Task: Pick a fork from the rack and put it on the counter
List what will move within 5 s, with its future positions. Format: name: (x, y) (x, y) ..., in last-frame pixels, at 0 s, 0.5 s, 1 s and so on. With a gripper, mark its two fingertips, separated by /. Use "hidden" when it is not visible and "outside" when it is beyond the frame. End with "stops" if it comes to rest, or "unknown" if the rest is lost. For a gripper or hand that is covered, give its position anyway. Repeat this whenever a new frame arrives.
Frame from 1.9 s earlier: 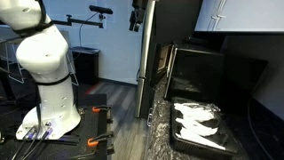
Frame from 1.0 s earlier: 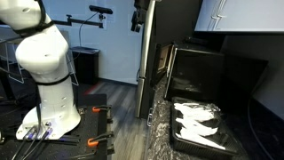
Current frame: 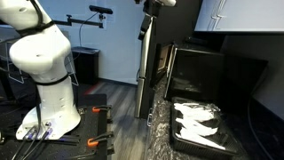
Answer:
gripper: (141, 40)/(142, 39) (140, 42)/(142, 41) (149, 50)/(153, 48) (155, 61)/(160, 58) (155, 61)/(160, 58) (167, 82)/(173, 75) (171, 107)/(178, 98) (175, 116)/(182, 106) (177, 116)/(184, 106) (185, 123)/(189, 115) (191, 129)/(193, 120)

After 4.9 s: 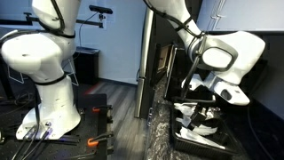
gripper: (190, 129)/(193, 120) (195, 125)/(195, 118) (196, 127)/(195, 122) (197, 128)/(196, 125) (198, 130)/(198, 126) (199, 131)/(199, 127) (200, 129)/(200, 127) (201, 127)/(200, 126) (201, 121)/(200, 121) stops

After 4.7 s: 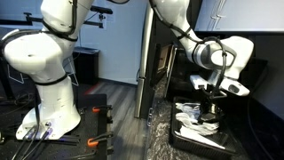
gripper: (200, 123)/(200, 122) (201, 123)/(200, 122) (201, 124)/(200, 122) (201, 123)/(201, 123) (199, 127)/(198, 125) (200, 130)/(198, 125) (200, 128)/(199, 126) (201, 129)/(199, 125) (200, 129)/(199, 125) (200, 128)/(199, 127) (203, 120)/(203, 120)

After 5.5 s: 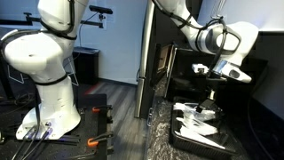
white plastic fork: (193, 111) (186, 108) (177, 112) (169, 119) (166, 128) (163, 138) (165, 144) (170, 154) hidden hidden hidden
gripper: (198, 112)/(198, 111) (194, 108)/(194, 108) (185, 114)/(185, 113) (171, 123)/(172, 123) (160, 134)/(161, 134) (164, 146)/(165, 145) (165, 147)/(166, 147) outside outside outside outside

